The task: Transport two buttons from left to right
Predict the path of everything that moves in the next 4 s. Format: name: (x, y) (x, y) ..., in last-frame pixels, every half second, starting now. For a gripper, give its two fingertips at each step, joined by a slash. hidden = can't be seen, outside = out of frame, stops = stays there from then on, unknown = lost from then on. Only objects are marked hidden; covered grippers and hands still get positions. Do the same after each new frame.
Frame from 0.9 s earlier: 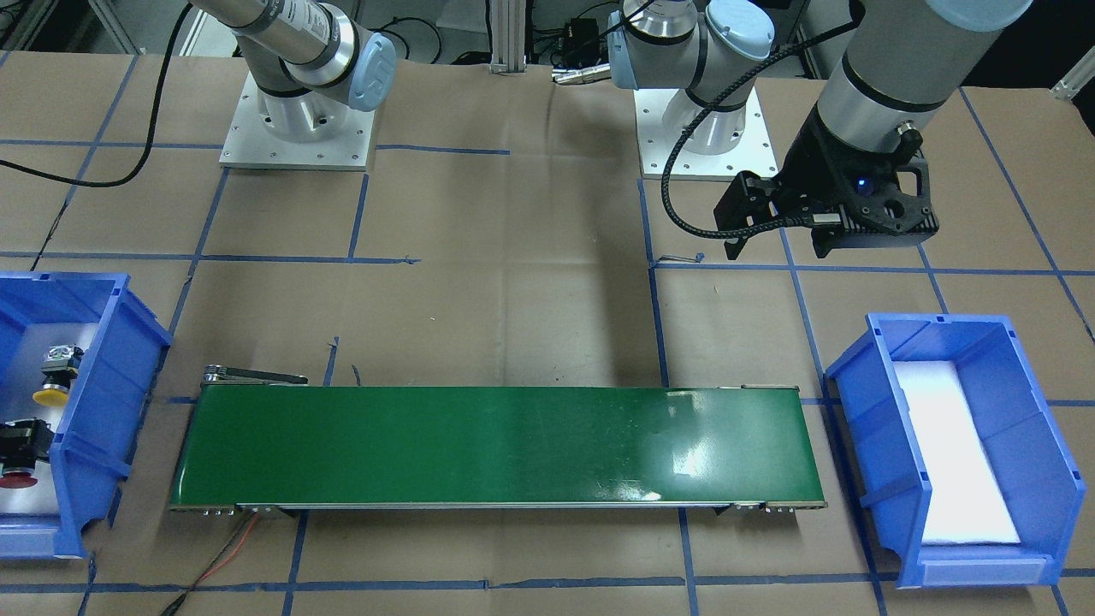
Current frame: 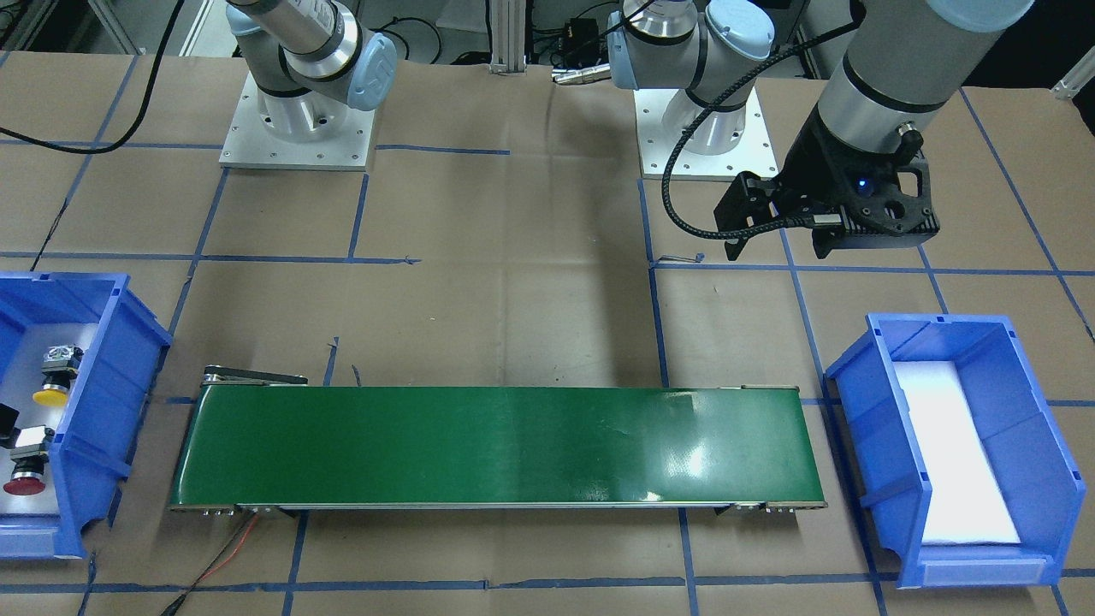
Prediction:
robot's right gripper: (9, 438)/outside (25, 412)/outside (244, 331)/(149, 336) (333, 219)/(247, 221) (327, 199)/(241, 197) stops

